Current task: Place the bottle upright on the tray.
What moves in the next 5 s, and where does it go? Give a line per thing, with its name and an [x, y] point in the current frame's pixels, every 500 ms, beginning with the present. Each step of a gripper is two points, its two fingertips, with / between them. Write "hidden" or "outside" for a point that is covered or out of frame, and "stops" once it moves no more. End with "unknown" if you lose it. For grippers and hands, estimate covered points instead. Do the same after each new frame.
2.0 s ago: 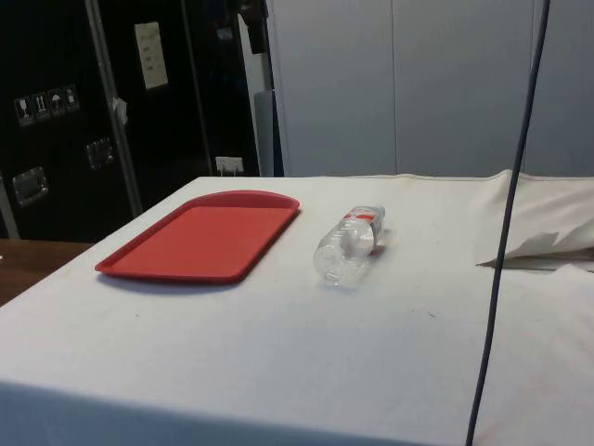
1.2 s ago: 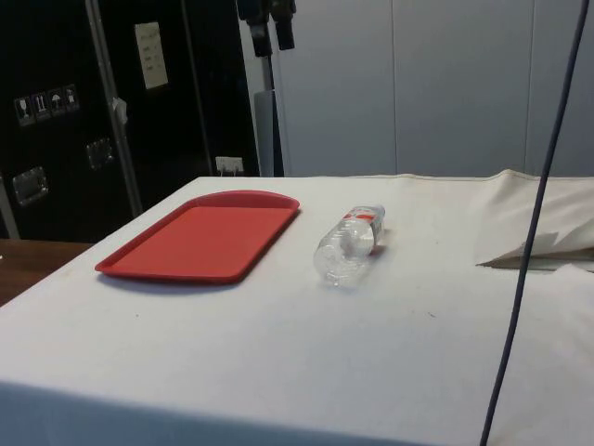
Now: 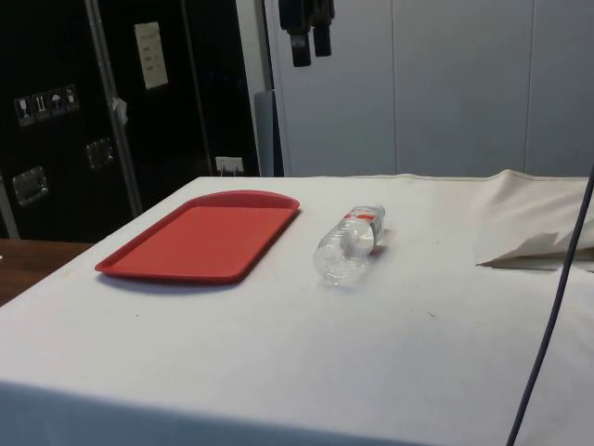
black two-finger gripper: [302, 65]/[323, 55] [312, 91]/[335, 79] [322, 117]/[347, 103] [331, 143]/[355, 126] [334, 168]/[358, 150] [335, 196]/[358, 175] [336, 224]/[358, 200] [337, 237]/[360, 212] [341, 227]/[363, 204] [344, 217]/[367, 195] [346, 214]/[369, 192]

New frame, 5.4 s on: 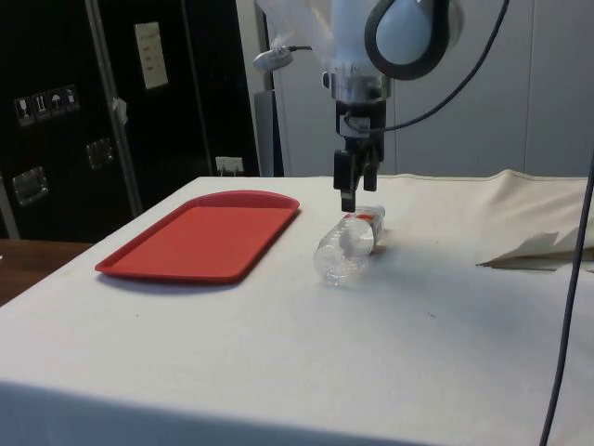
black two-finger gripper: [348, 211]/[370, 190] [347, 213]/[373, 192] [345, 213]/[376, 193] [341, 211]/[375, 193] [340, 211]/[377, 193] [338, 211]/[379, 194] [337, 210]/[381, 195] [336, 211]/[383, 197] [337, 212]/[386, 199] [337, 213]/[389, 201] [338, 213]/[390, 202]

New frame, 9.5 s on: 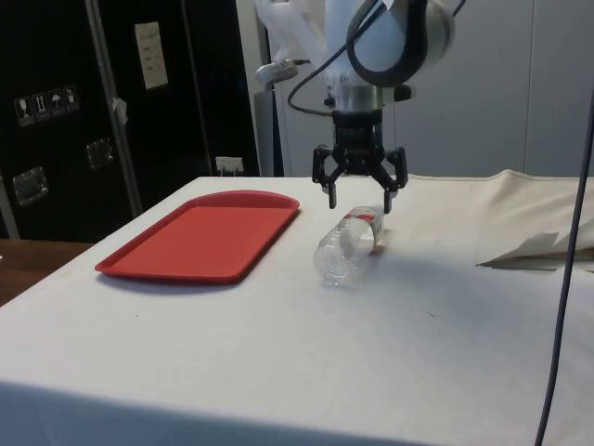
black two-finger gripper: [332, 207]/[387, 213] [334, 205]/[388, 211] [336, 204]/[390, 209] [339, 212]/[393, 216] [338, 216]/[391, 220] [336, 213]/[389, 218] [334, 212]/[388, 218] [334, 214]/[387, 221] [333, 216]/[386, 223] [335, 220]/[387, 227] [337, 223]/[389, 231]

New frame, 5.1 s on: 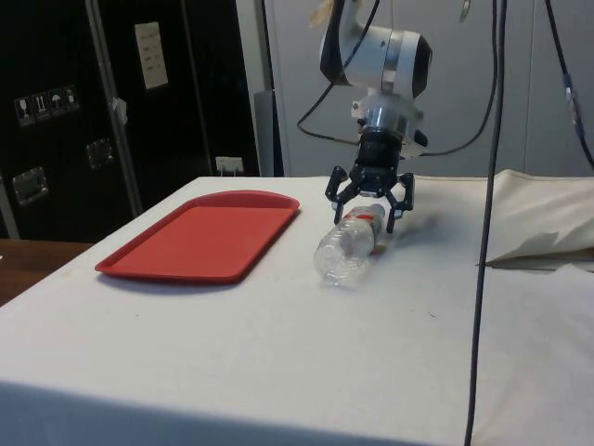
black two-finger gripper: [337, 224]/[389, 232] [338, 225]/[390, 234] [338, 225]/[390, 234] [338, 224]/[391, 232] [338, 223]/[391, 232] [338, 224]/[392, 232] [339, 224]/[392, 233] [337, 224]/[391, 233] [336, 223]/[389, 231] [340, 224]/[385, 232] [348, 225]/[375, 231]

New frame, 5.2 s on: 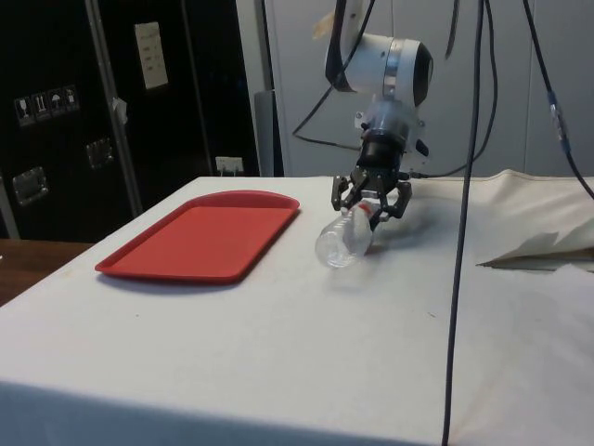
clear plastic bottle: [348, 233] [345, 230] [341, 215] [337, 192] [333, 166] [330, 143] [328, 133] [327, 128] [326, 124] [324, 129] [321, 138]
black two-finger gripper: [351, 225]/[370, 230] [348, 221]/[368, 227] [345, 205]/[366, 210] [343, 182]/[363, 187] [339, 156]/[360, 162] [336, 135]/[356, 141] [334, 124]/[354, 129] [333, 118]/[353, 124] [332, 113]/[352, 118] [329, 116]/[350, 122] [327, 123]/[347, 128]

